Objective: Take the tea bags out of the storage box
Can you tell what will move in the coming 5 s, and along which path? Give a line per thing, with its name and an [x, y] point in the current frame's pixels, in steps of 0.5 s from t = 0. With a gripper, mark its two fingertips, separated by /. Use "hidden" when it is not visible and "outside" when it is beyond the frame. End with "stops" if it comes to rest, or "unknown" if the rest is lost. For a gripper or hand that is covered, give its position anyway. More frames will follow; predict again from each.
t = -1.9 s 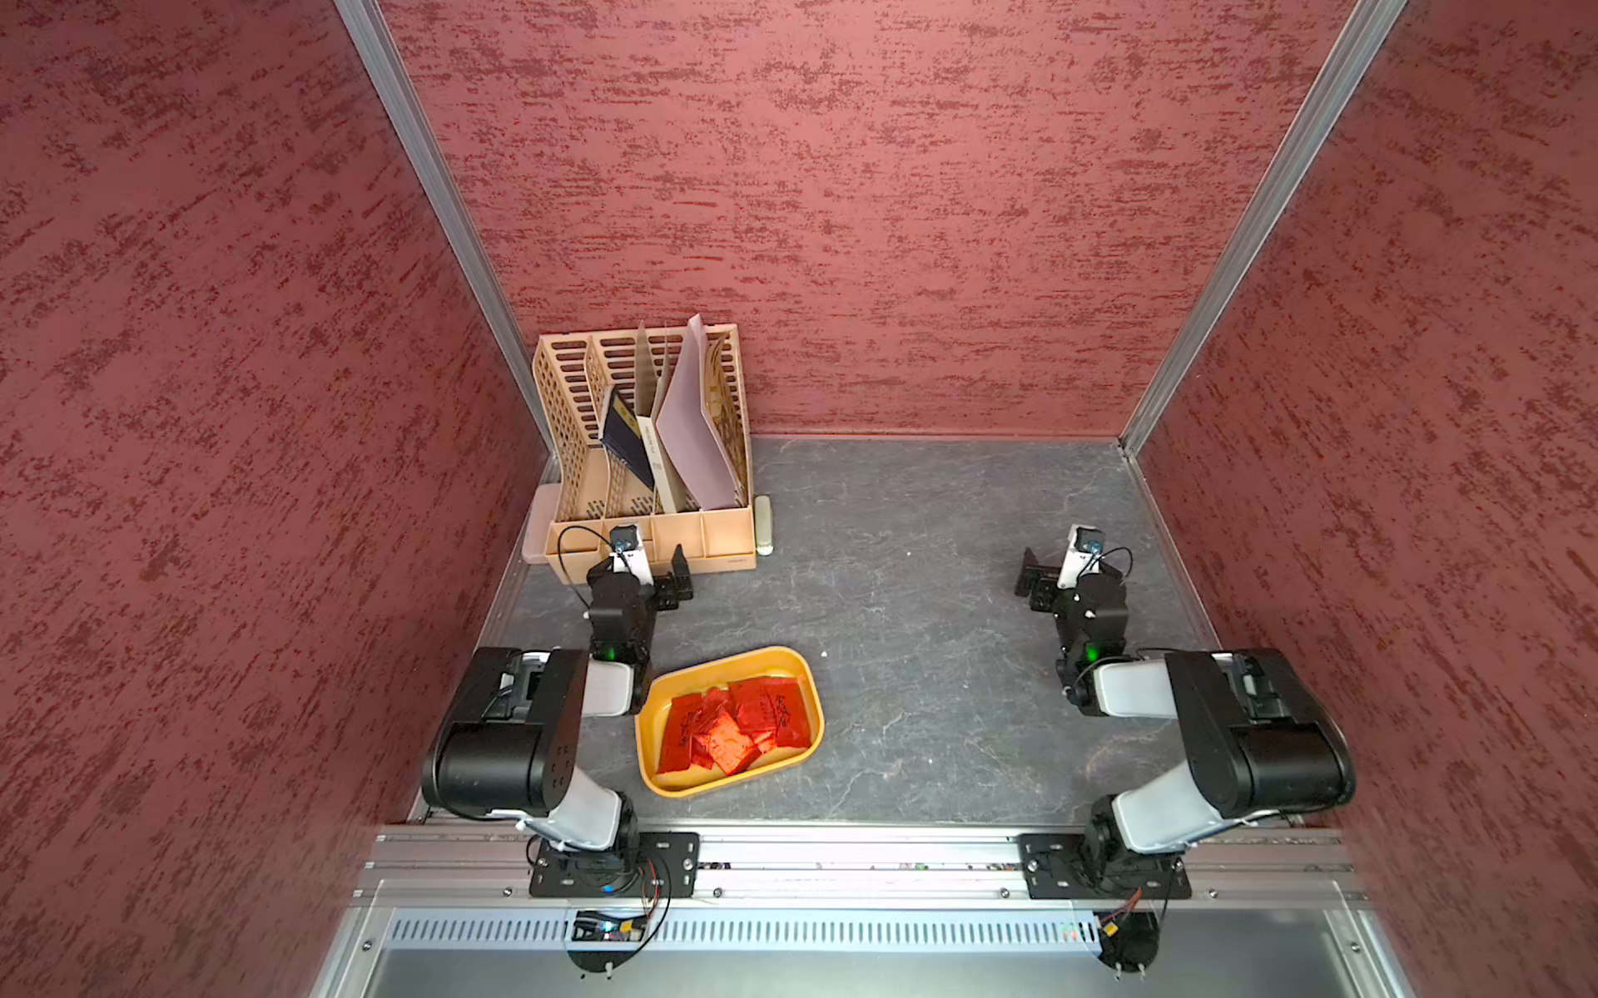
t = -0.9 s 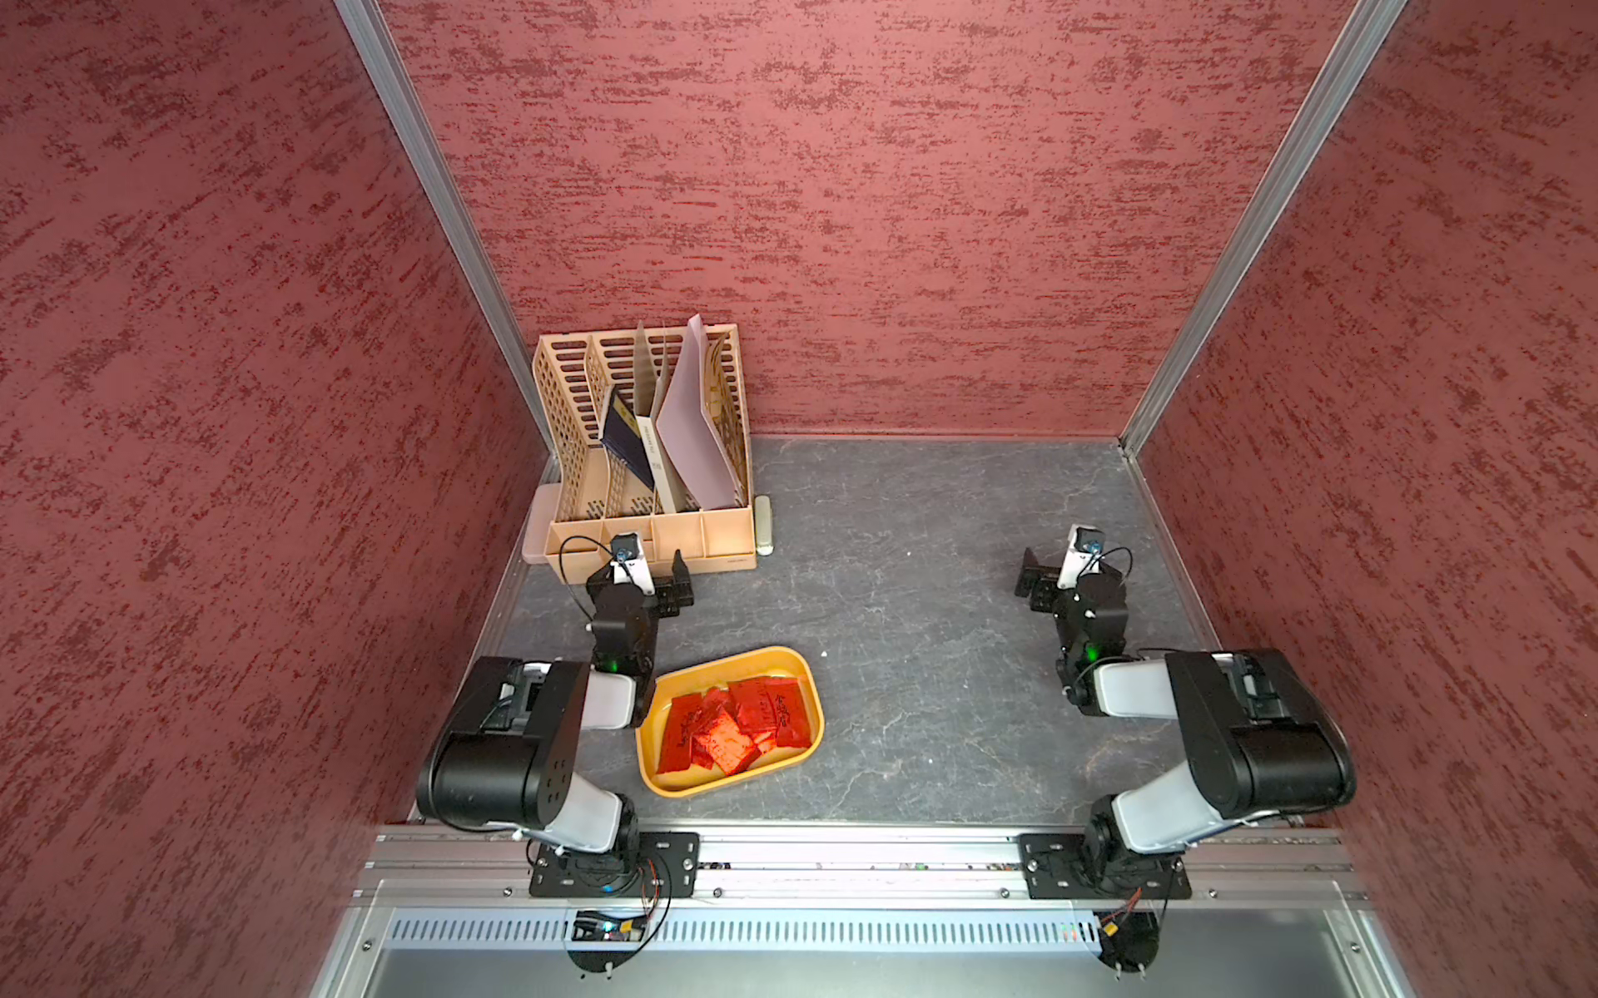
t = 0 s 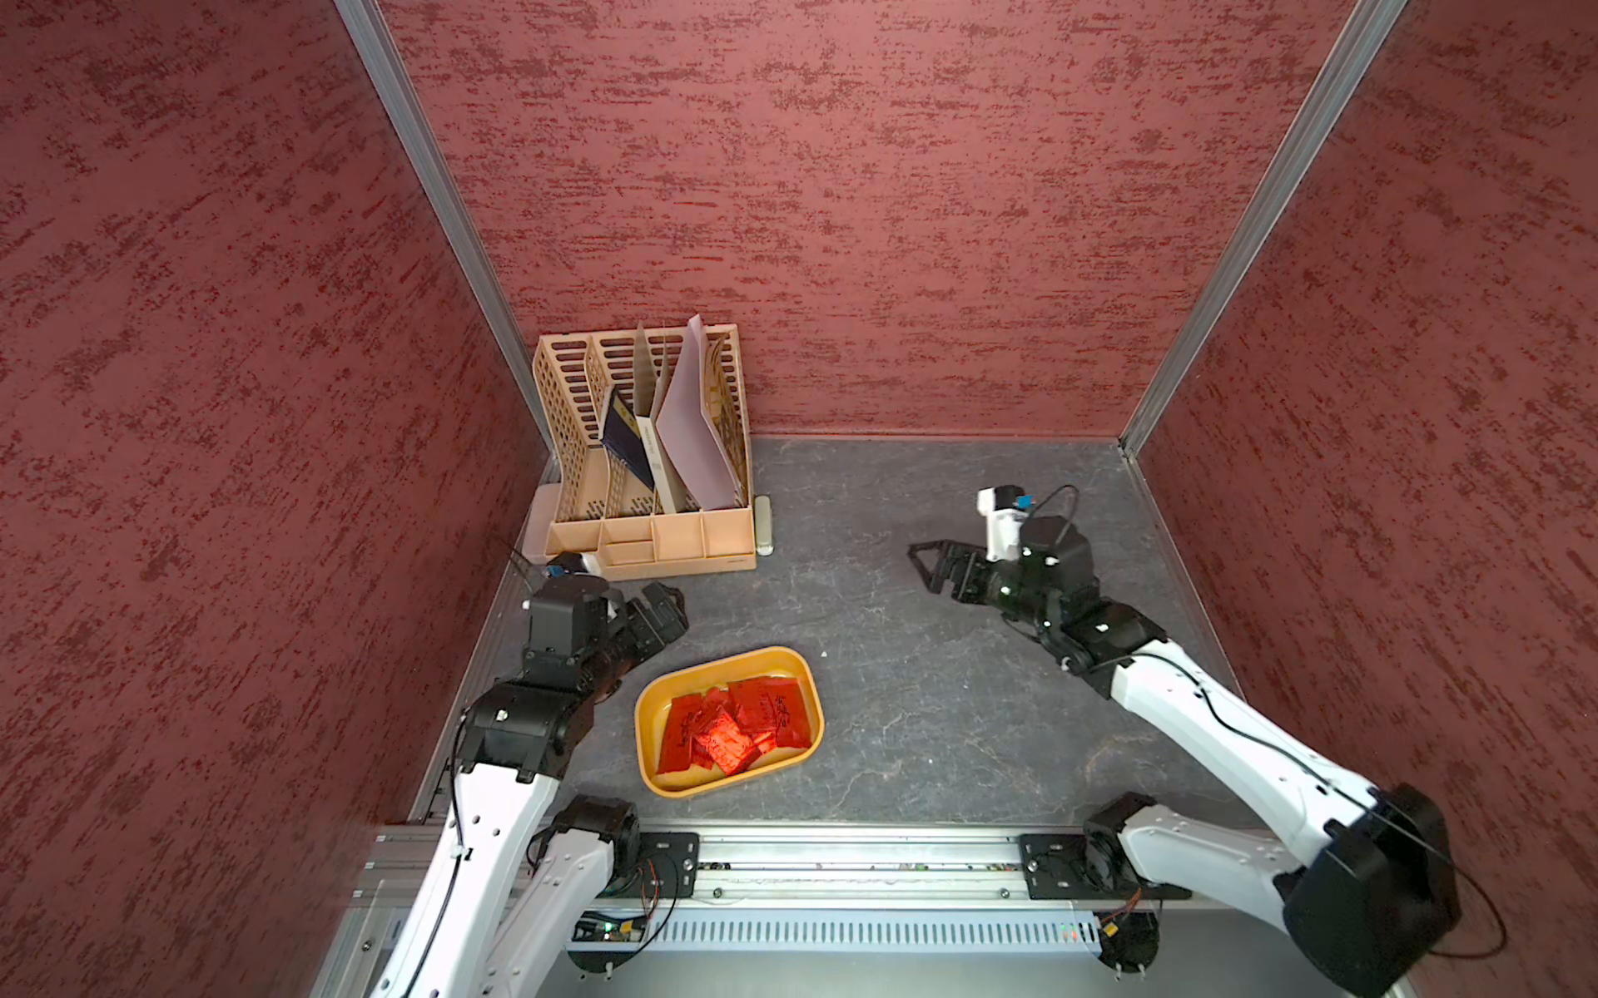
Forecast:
yellow storage box: [729, 721] [729, 721] [729, 721] [724, 693] [727, 653] [730, 632] stops
red tea bag: [724, 741] [724, 741] [724, 741] [717, 715] [717, 672] [717, 649] [723, 651] [734, 646] stops
red tea bag: [679, 734] [679, 734] [679, 734] [674, 705] [676, 662] [677, 639] [683, 643] [692, 638] stops
red tea bag: [787, 714] [787, 714] [787, 714] [784, 691] [782, 655] [782, 634] [787, 635] [792, 629] stops
red tea bag: [752, 709] [752, 709] [752, 709] [752, 686] [752, 649] [752, 629] [758, 631] [767, 626] stops
red tea bag: [709, 724] [709, 724] [709, 724] [707, 696] [707, 655] [707, 634] [712, 636] stops
red tea bag: [756, 724] [756, 724] [756, 724] [754, 701] [754, 662] [755, 642] [761, 643] [771, 640] stops
left gripper: [654, 586]/[687, 621] [669, 624]/[697, 659] [657, 634]/[682, 669] [665, 634]/[681, 662] [667, 632]/[660, 651] [669, 629]/[646, 641] stops
right gripper: [909, 546]/[931, 591] [799, 666]/[809, 701] [789, 676]/[802, 701] [785, 654]/[797, 676] [792, 616]/[800, 637] [797, 594]/[802, 614] [798, 594]/[805, 614] [792, 580]/[811, 600] [787, 584]/[811, 603] [768, 604]/[785, 619] [749, 623]/[758, 635]

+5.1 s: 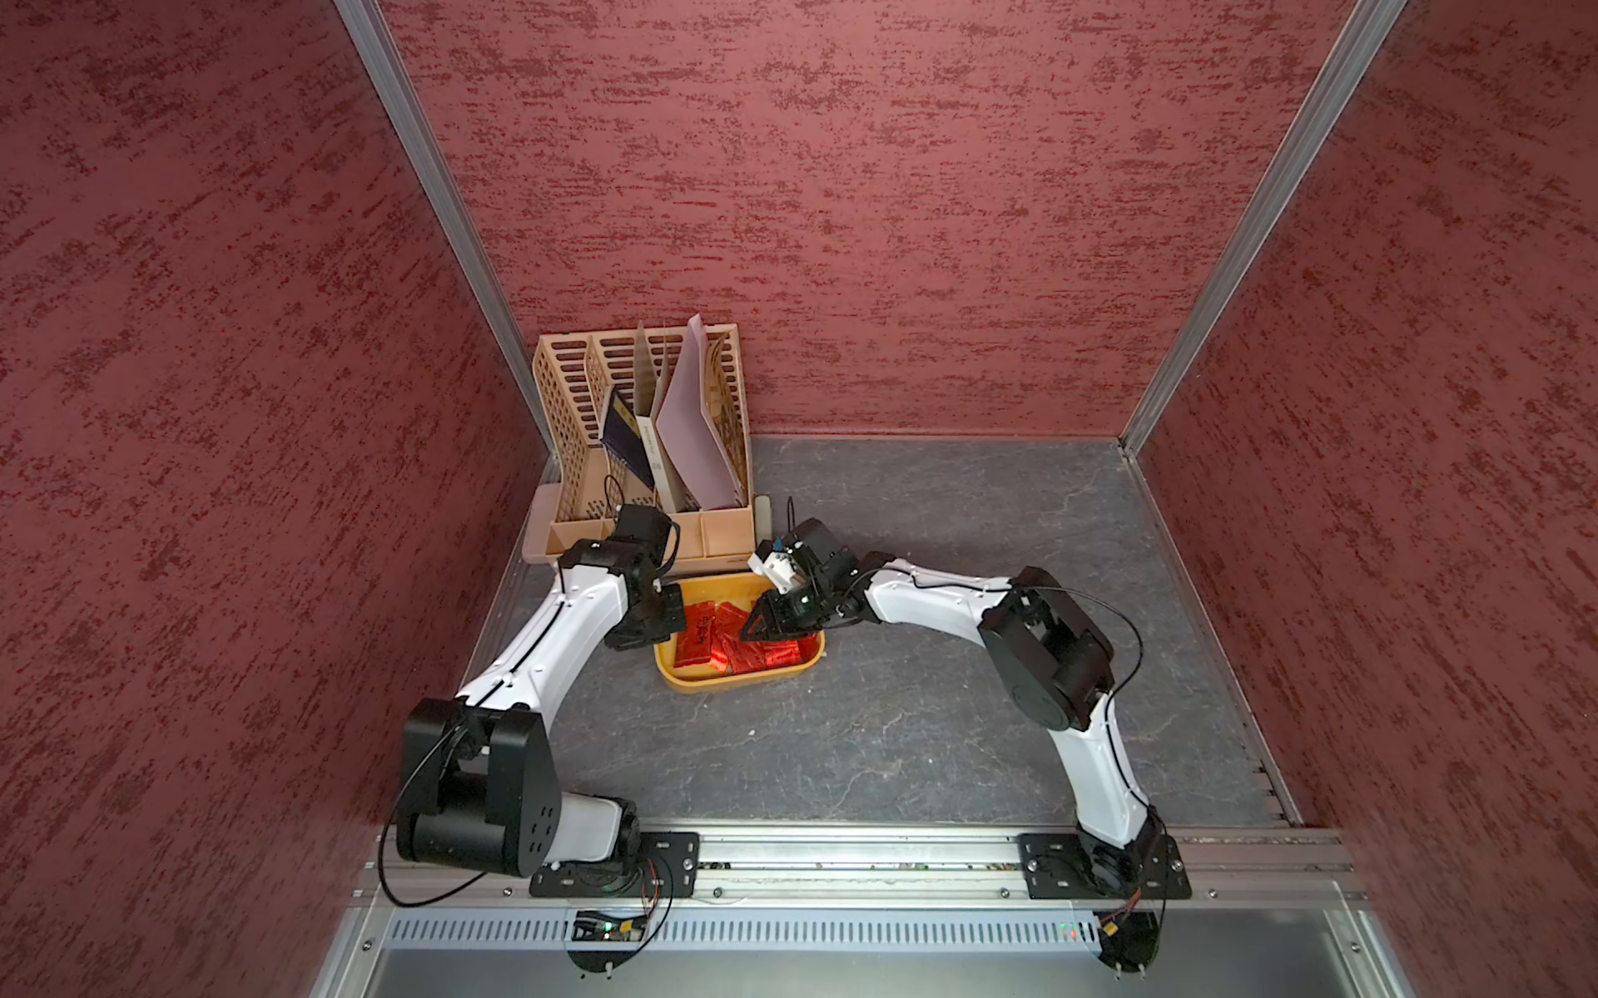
red tea bag: [739, 649] [764, 616] [831, 541] [858, 572] [861, 584] [861, 585] [861, 586] [861, 586] [861, 586] hidden [861, 586]
right gripper: [744, 629]/[752, 639] [773, 598]/[777, 607] [844, 526]/[846, 534] [870, 555]/[873, 563] [874, 563]/[879, 572] [863, 560]/[880, 577] [836, 564]/[869, 584] [812, 552]/[846, 577] [713, 600]/[739, 615] [697, 616]/[712, 631] [697, 626]/[704, 639]

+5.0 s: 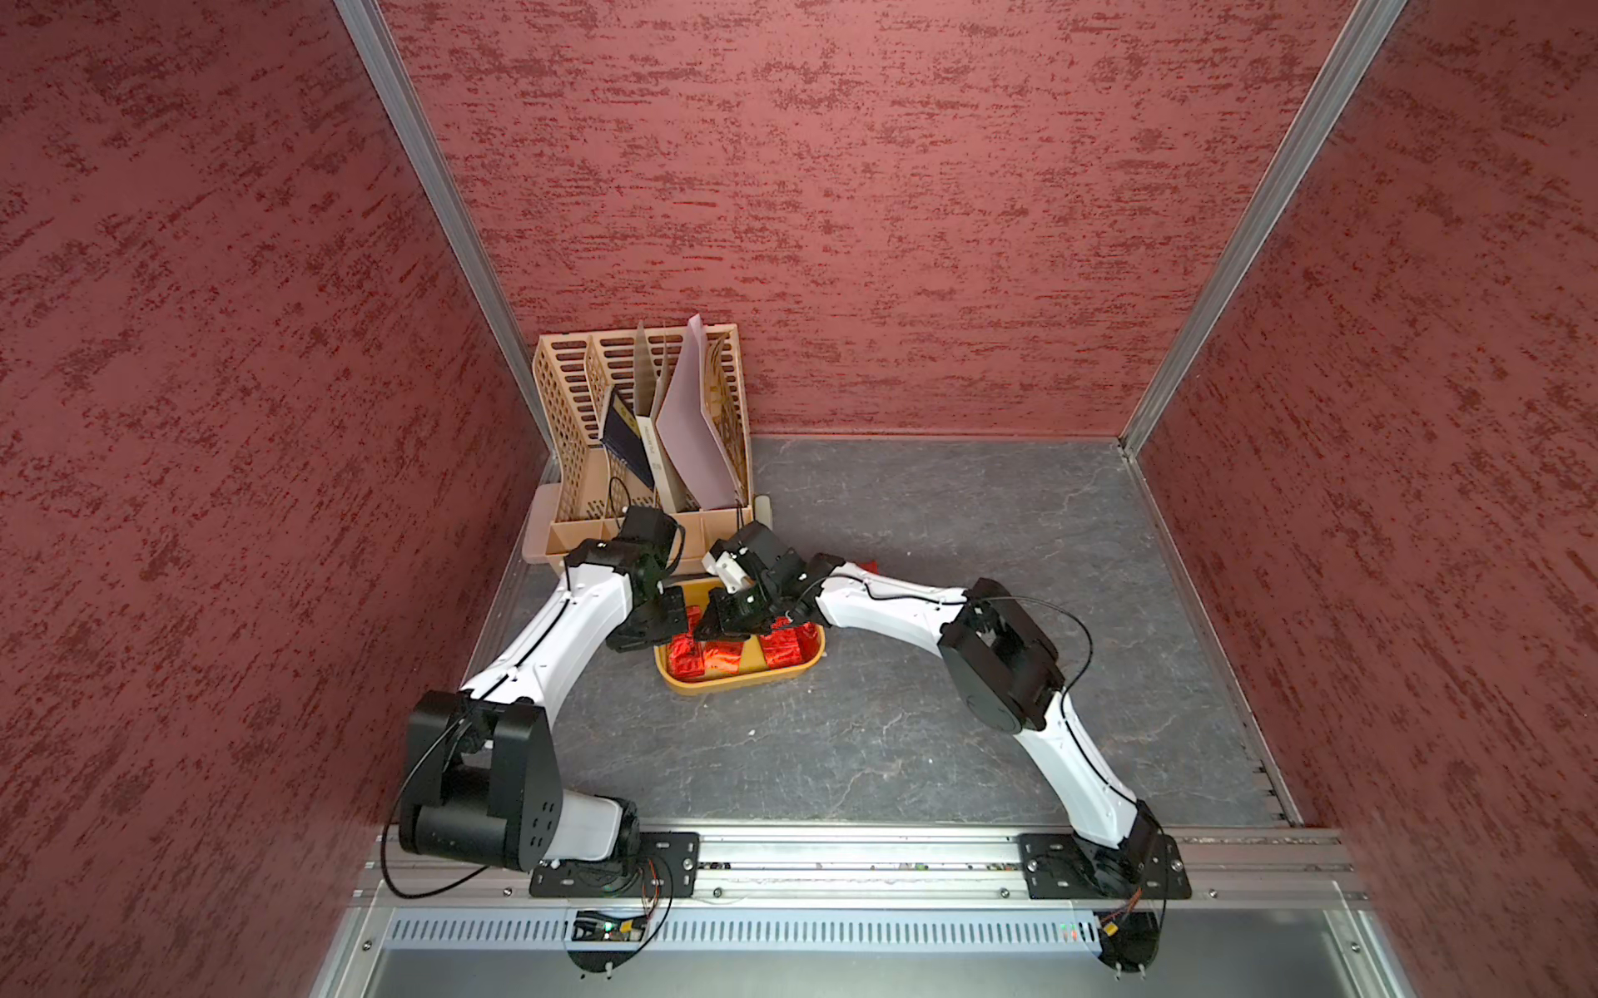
red tea bag: [689, 646] [729, 594] [904, 561] [914, 587] [914, 584] [914, 584] [914, 584] [914, 584] [914, 584] hidden [914, 584]
right gripper: [697, 626]/[704, 639] [744, 584]/[747, 594] [916, 551]/[919, 559] [927, 576]/[930, 583] [929, 574]/[934, 581] [929, 571]/[939, 586] [861, 559]/[889, 571] [784, 591]/[799, 608] [780, 602]/[798, 619] [776, 611]/[796, 626] [777, 627]/[794, 639]

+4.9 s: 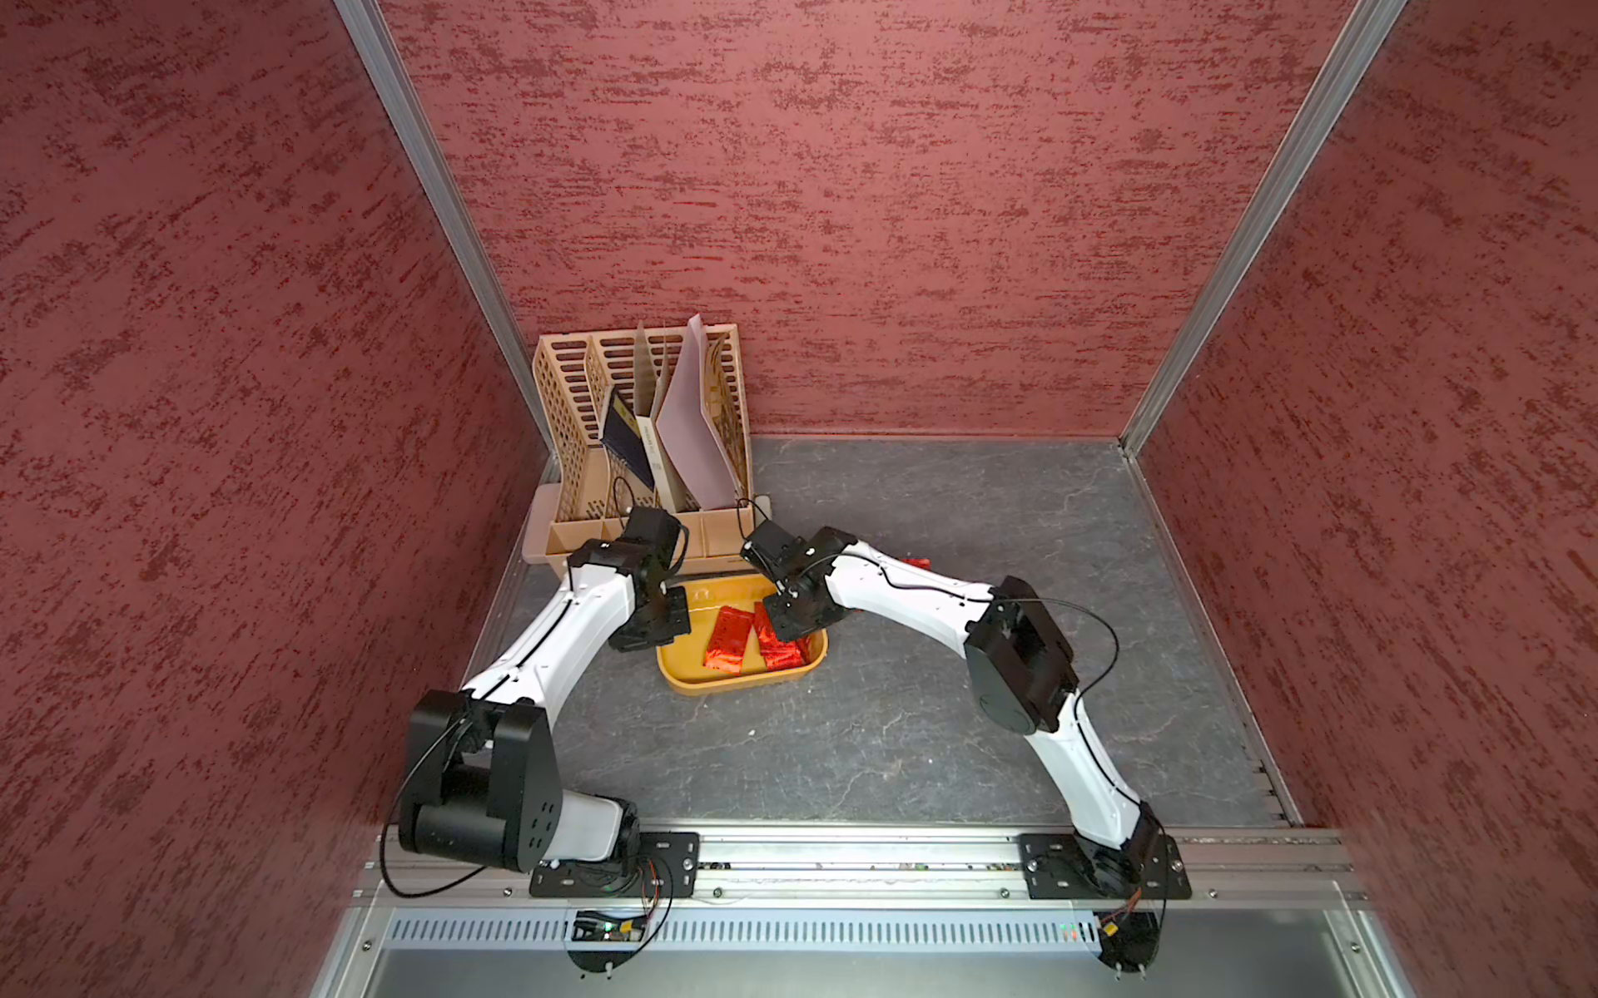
red tea bag: [804, 631] [804, 631] [804, 631] [809, 611] [916, 587] [961, 579] stops
right gripper: [776, 626]/[794, 639] [779, 631]/[792, 641] [782, 634]/[791, 641] [807, 599]/[814, 609] [919, 574]/[925, 584] [966, 569]/[971, 576] [967, 565]/[975, 576] [968, 561]/[981, 576] [969, 553]/[990, 572] [866, 566]/[893, 585] [767, 618]/[782, 638]

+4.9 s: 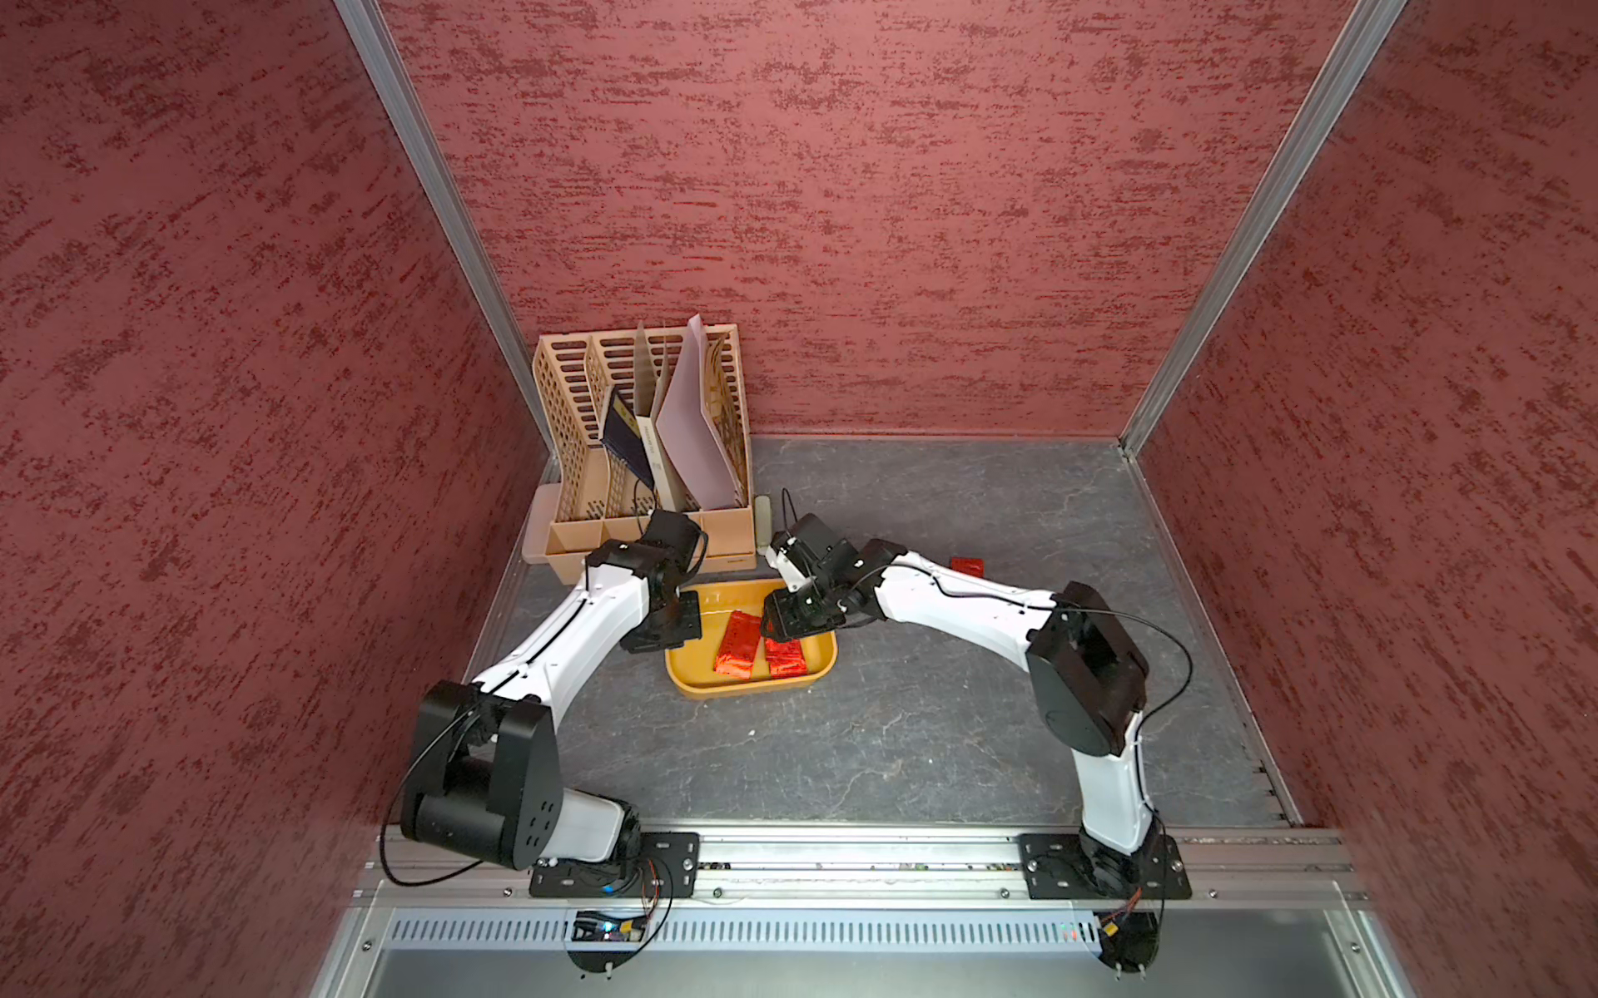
red tea bag: [782, 639] [778, 637] [777, 630] [779, 615] [781, 600] [799, 609] [829, 634] [858, 659] stops
right gripper: [767, 616]/[782, 639] [770, 623]/[782, 637] [775, 620]/[784, 630] [784, 604]/[792, 614] [793, 588]/[799, 598] [815, 596]/[819, 606] [845, 621]/[849, 630] [875, 646]/[878, 654] [877, 651]/[888, 663] [832, 643]/[847, 654] [776, 632]/[796, 641]

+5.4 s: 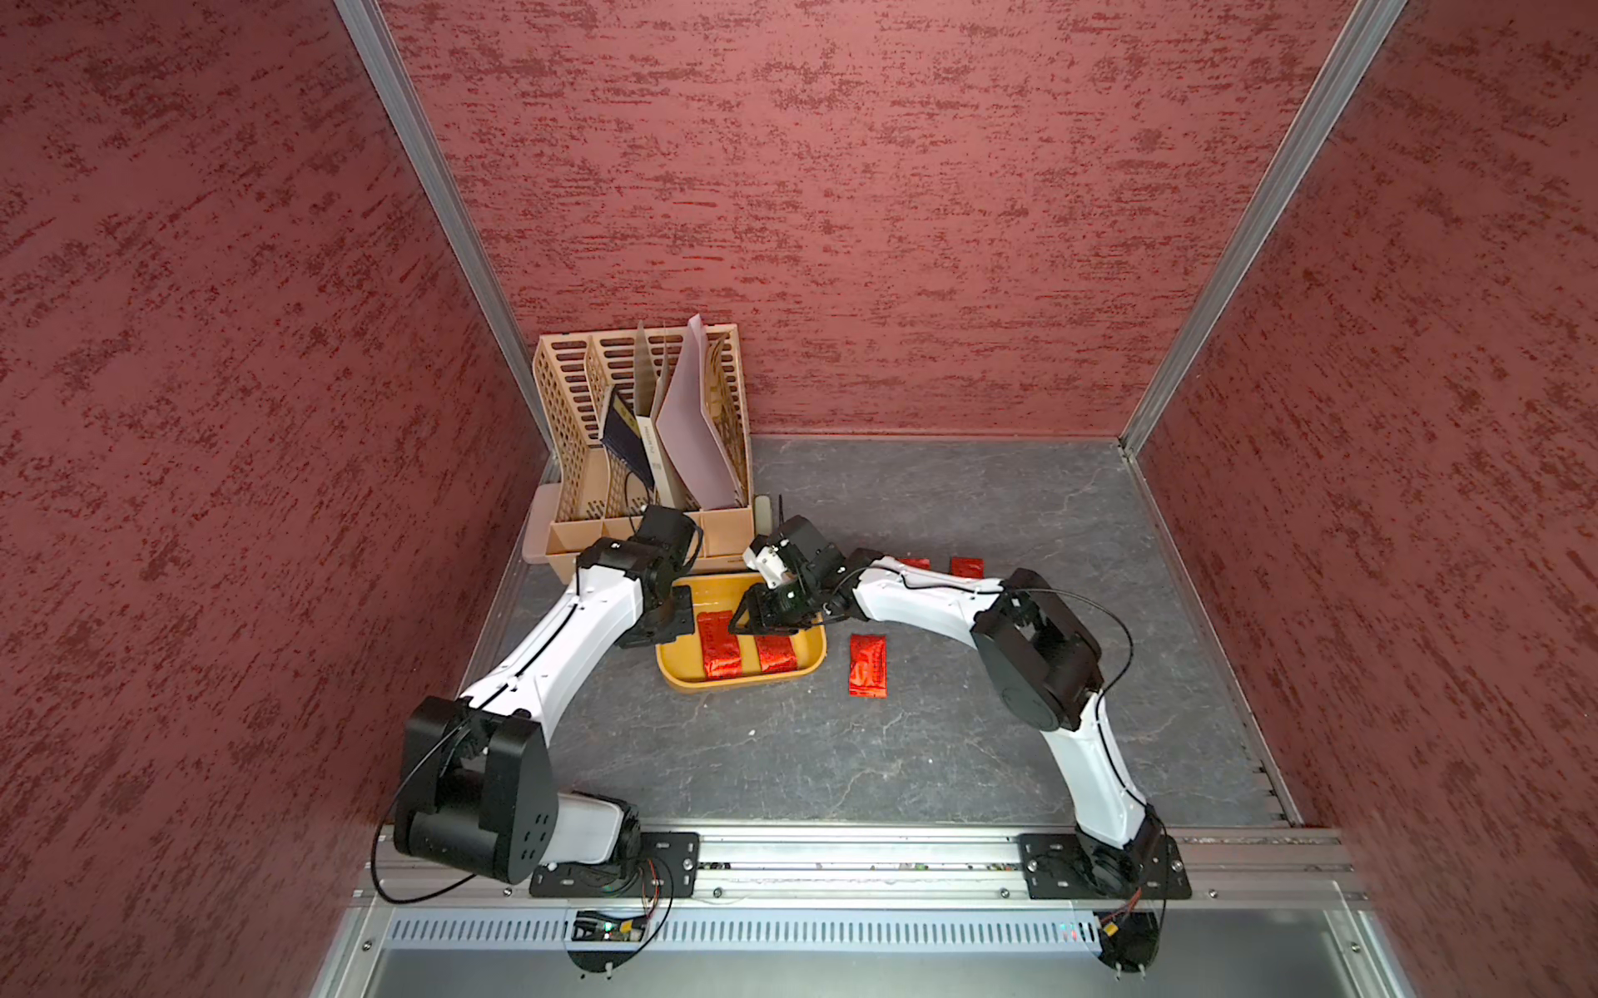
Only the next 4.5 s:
red tea bag: [719, 644] [717, 645] [714, 644] [789, 647] [864, 651] [923, 655] stops
right gripper: [732, 624]/[754, 631] [724, 632]/[739, 638] [727, 629]/[734, 636] [802, 634]/[809, 642] [878, 639]/[884, 647] [938, 645]/[943, 652] [936, 649]/[941, 656] [935, 649]/[947, 664] [888, 614]/[912, 634] [807, 610]/[829, 631]

